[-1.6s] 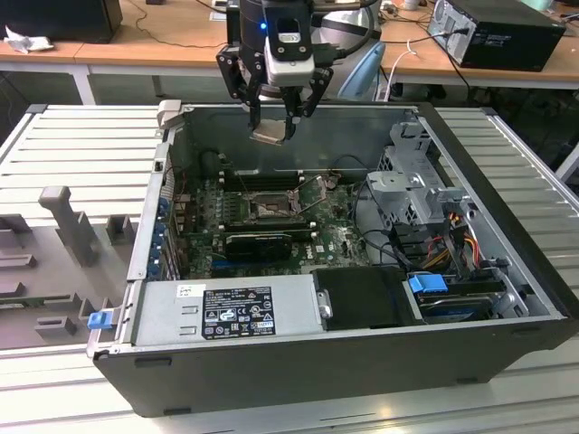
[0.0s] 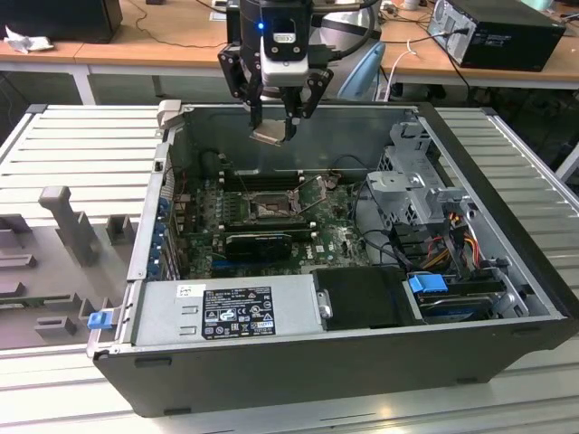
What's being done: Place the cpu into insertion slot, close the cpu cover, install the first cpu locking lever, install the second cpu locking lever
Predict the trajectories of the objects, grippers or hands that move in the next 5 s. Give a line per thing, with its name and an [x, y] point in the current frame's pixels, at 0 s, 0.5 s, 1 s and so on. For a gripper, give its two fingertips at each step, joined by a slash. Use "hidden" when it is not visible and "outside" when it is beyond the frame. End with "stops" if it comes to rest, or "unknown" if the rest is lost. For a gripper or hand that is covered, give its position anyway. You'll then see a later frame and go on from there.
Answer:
gripper: [288, 139]/[259, 130] [288, 139]/[260, 130] [288, 140]/[261, 129] [288, 141]/[263, 129] [288, 142]/[264, 129] [288, 143]/[265, 130] [288, 144]/[266, 130] [288, 145]/[267, 130] [288, 146]/[269, 130] stops

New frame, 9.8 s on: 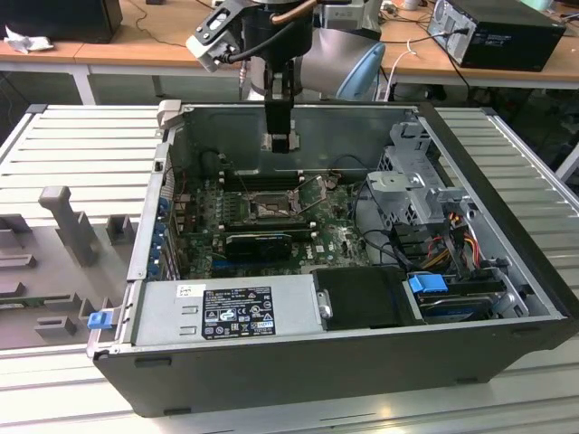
square silver CPU chip: [280, 142] [280, 143] [280, 145] [279, 147] [278, 149] [278, 153] [277, 156] [277, 159] stops
gripper: [281, 154]/[282, 135] [281, 155]/[281, 136] [282, 156]/[279, 137] [280, 158]/[278, 139] [281, 160]/[276, 141] [281, 166]/[276, 146] [280, 169]/[277, 150] [279, 171]/[277, 152] stops

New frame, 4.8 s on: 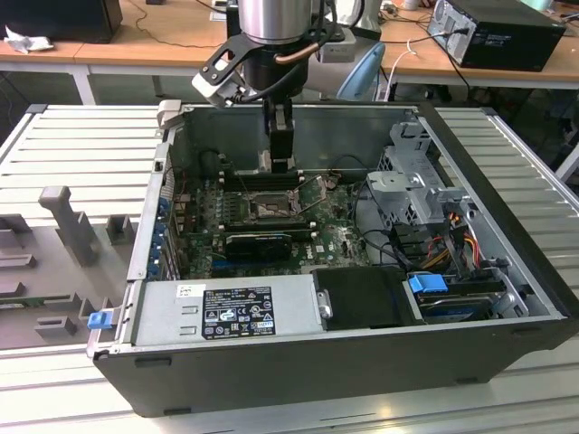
square silver CPU chip: [277, 162] [277, 164] [276, 166] [276, 169] [276, 171] [276, 174] [276, 178] [276, 181] [275, 184] stops
gripper: [279, 174]/[277, 155] [279, 175]/[277, 156] [278, 179]/[277, 159] [278, 181]/[276, 162] [278, 184]/[276, 164] [278, 186]/[276, 167] [278, 188]/[276, 168] [277, 194]/[276, 174] [277, 198]/[275, 178] stops

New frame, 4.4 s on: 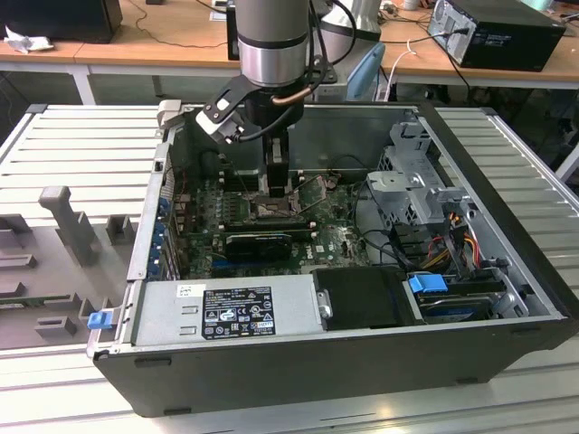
square silver CPU chip: [275, 186] [275, 188] [275, 190] [275, 191] [275, 193] [275, 195] [275, 197] [274, 199] stops
gripper: [277, 198]/[275, 179] [277, 199]/[275, 180] [276, 201]/[275, 182] [277, 204]/[275, 185] [277, 205]/[275, 186] [276, 206]/[275, 187] [276, 207]/[274, 189] [275, 210]/[273, 192] [275, 214]/[273, 196] stops

